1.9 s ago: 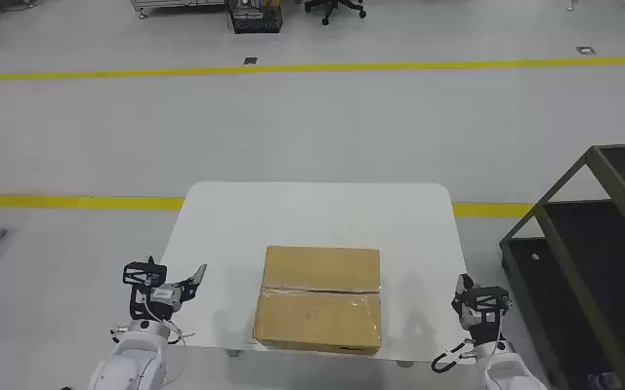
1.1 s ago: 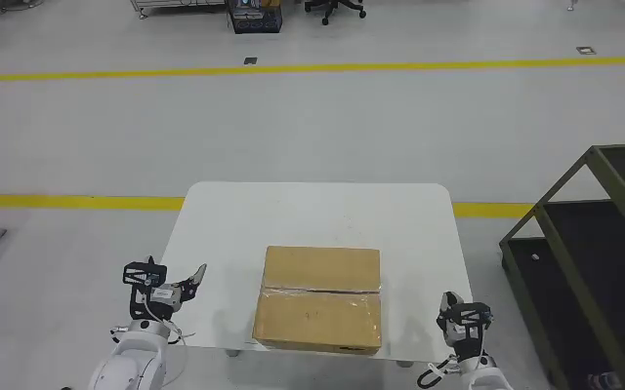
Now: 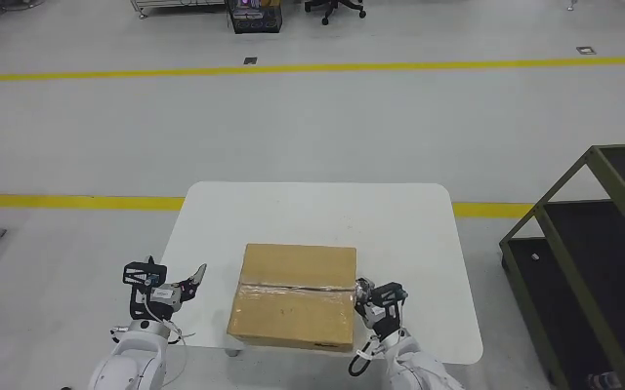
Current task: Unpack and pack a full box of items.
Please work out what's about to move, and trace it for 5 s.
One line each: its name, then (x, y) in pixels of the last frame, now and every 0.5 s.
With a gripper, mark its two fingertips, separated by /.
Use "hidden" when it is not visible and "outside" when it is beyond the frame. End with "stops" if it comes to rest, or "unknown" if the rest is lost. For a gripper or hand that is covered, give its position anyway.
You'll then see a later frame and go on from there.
clear packing tape strip: (298, 289) (290, 287) (289, 287) (289, 287) (289, 287) (289, 287) (289, 287) (289, 287) (289, 287) (289, 287) (281, 284)
robot's left gripper: (147, 259)/(208, 267) (147, 259)/(208, 267) (209, 258)/(263, 282) (230, 262)/(283, 291) (279, 262)/(327, 305) (319, 264)/(359, 314) (325, 265)/(364, 317) (345, 258)/(371, 312) (341, 260)/(357, 308) (343, 263)/(354, 303) (346, 271)/(348, 279)
robot's right gripper: (355, 280)/(355, 280) (363, 278)/(363, 278) (405, 287)/(405, 287) (409, 296)/(409, 296) (400, 291)/(401, 291) (428, 297)/(429, 297) (438, 299)/(439, 299) stops

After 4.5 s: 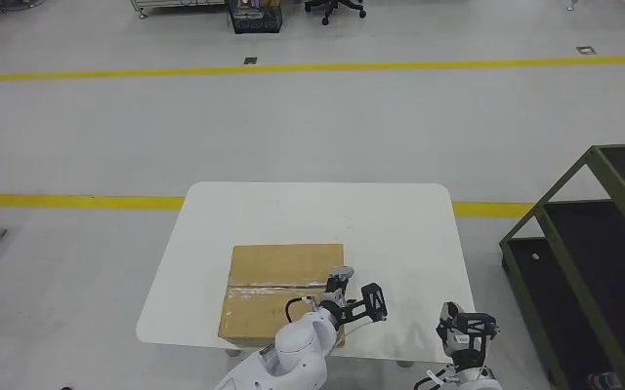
clear packing tape strip: (289, 287) (281, 284) (274, 282) (259, 279) (218, 275) (177, 271) (160, 264) (180, 285) (193, 301) (197, 306) (197, 306)
robot's left gripper: (343, 263)/(354, 303) (346, 271)/(348, 279) (332, 258)/(332, 259) (285, 236)/(286, 237) (187, 219)/(187, 220) (126, 223)/(126, 223) (105, 233)/(106, 233) (57, 228)/(111, 253) (195, 232)/(230, 276) (267, 257)/(284, 306) (273, 241)/(285, 289)
robot's right gripper: (443, 302)/(444, 302) (443, 301)/(443, 301) (436, 296)/(437, 296) (421, 281)/(421, 281) (398, 270)/(398, 270) (391, 272)/(391, 272) (392, 274)/(392, 274) (393, 275)/(394, 275) (411, 277)/(411, 277) (427, 283)/(428, 283) (426, 282)/(427, 282)

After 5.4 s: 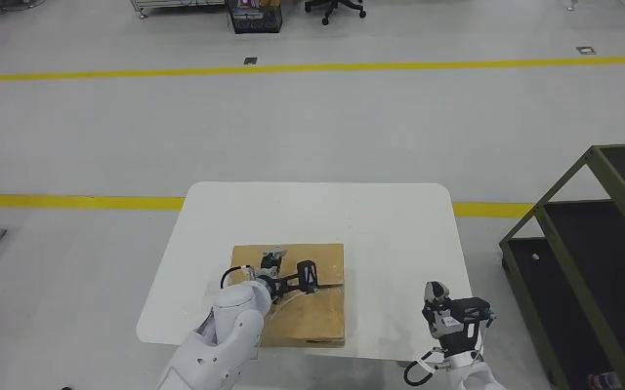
brown cardboard box: (284, 294) (292, 286) (296, 289) (300, 293) (305, 296) (305, 291) (306, 286) stops
clear packing tape strip: (197, 306) (202, 303) (206, 300) (210, 297) (214, 294) (214, 294) (214, 294) (214, 294) (214, 294) hidden hidden
robot's left gripper: (277, 243)/(283, 294) (283, 231)/(290, 278) (295, 247)/(295, 251) (301, 257)/(301, 258) (302, 251)/(304, 263) (309, 196)/(319, 241) (319, 188)/(325, 231) (316, 185)/(331, 230) (295, 214)/(330, 261) (284, 233)/(320, 281) (300, 254)/(325, 305)
robot's right gripper: (426, 281)/(427, 281) (428, 280)/(428, 280) (426, 281)/(427, 281) (430, 281)/(431, 281) (435, 281)/(436, 281) (443, 286)/(444, 286) (443, 287)/(445, 287) (443, 285)/(446, 285) (433, 284)/(435, 284) (434, 288)/(434, 288) (433, 291)/(434, 291)

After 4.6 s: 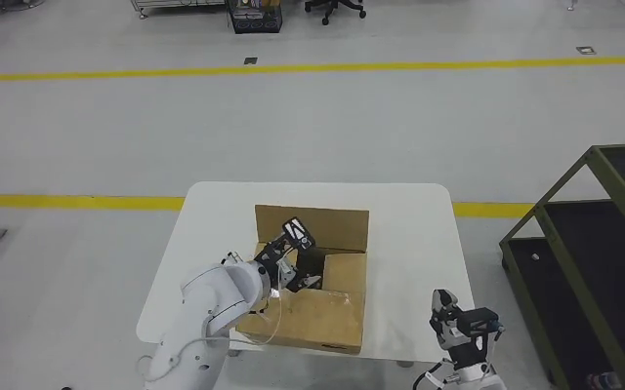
brown cardboard box: (307, 283) (307, 283) (307, 283) (307, 283) (307, 283) (307, 286) (307, 284) (310, 265) (312, 260) stops
robot's left gripper: (284, 233)/(320, 281) (302, 255)/(328, 302) (310, 259)/(335, 303) (313, 273)/(337, 317) (312, 279)/(335, 320) (311, 287)/(332, 322) (321, 297)/(323, 300) (327, 274)/(328, 277) (328, 271)/(336, 289) (326, 289)/(341, 340) (321, 319)/(333, 369)
robot's right gripper: (433, 289)/(434, 289) (434, 292)/(435, 292) (437, 293)/(438, 293) (432, 293)/(433, 293) (432, 295)/(433, 295) (432, 294)/(433, 294) (432, 293)/(433, 293) (430, 287)/(431, 287) (431, 284)/(433, 284) (435, 282)/(442, 282) (433, 276)/(434, 276)

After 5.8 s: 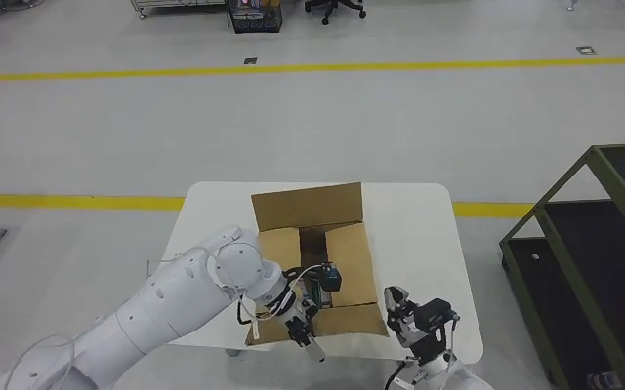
brown cardboard box: (314, 265) (314, 271) (314, 271) (314, 270) (314, 270) (311, 269) (305, 268) (299, 266) (308, 265) (326, 265) (324, 266)
robot's left gripper: (308, 315)/(322, 362) (298, 285)/(317, 327) (282, 255)/(312, 293) (276, 234)/(313, 274) (278, 235)/(315, 274) (275, 242)/(308, 282) (267, 240)/(296, 279) (270, 249)/(272, 251) (272, 244)/(272, 245) (282, 251)/(282, 251) (232, 227)/(273, 243)
robot's right gripper: (383, 288)/(384, 288) (358, 309)/(358, 308) (375, 294)/(375, 294) (405, 286)/(406, 286) (414, 288)/(414, 288) (416, 287)/(416, 287) (416, 285)/(417, 285) (417, 285)/(417, 285) (418, 284)/(418, 284) (423, 282)/(424, 282) (430, 278)/(431, 278)

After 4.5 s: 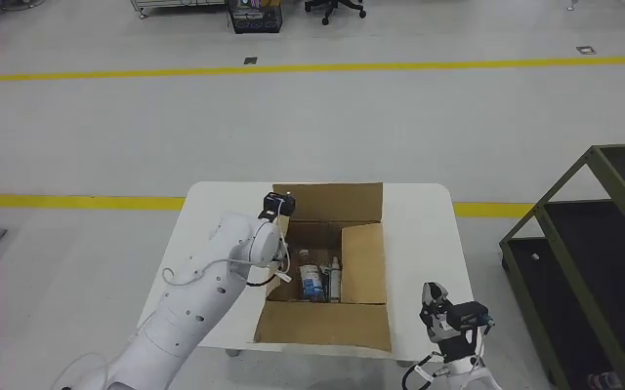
robot's left gripper: (282, 251)/(282, 251) (232, 227)/(273, 243) (208, 235)/(255, 256) (238, 218)/(290, 236) (304, 248)/(347, 278) (308, 259)/(349, 286) (325, 277)/(367, 285) (323, 272)/(363, 268) (322, 271)/(362, 266) (323, 274)/(361, 267) (327, 274)/(363, 263)
robot's right gripper: (423, 282)/(424, 282) (430, 278)/(431, 278) (430, 280)/(431, 280) (449, 283)/(450, 283) (401, 292)/(402, 292) (384, 299)/(385, 299) (456, 304)/(456, 304) (449, 309)/(450, 309) (453, 310)/(454, 310) (455, 312)/(456, 312) (410, 296)/(410, 296)

